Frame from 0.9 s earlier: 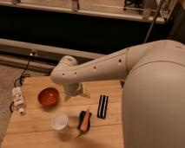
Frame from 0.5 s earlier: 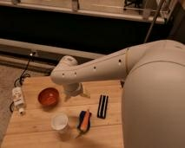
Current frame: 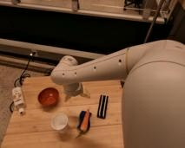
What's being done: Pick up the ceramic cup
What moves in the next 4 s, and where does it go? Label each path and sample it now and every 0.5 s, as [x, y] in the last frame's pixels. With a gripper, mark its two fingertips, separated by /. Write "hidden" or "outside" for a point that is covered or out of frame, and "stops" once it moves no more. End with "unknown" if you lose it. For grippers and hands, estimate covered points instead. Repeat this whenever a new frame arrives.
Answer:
white ceramic cup: [60, 123] [60, 123] [60, 123] [60, 123] [60, 123] [60, 123] [60, 123] [62, 118] [60, 109]
robot's right gripper: [68, 101]/[89, 97] [68, 101]/[89, 97] [68, 101]/[89, 97] [68, 101]/[88, 97] [60, 113]/[82, 105] [61, 124]/[83, 116] [66, 123]/[78, 118] [68, 117]/[69, 117] [70, 109]/[72, 109]

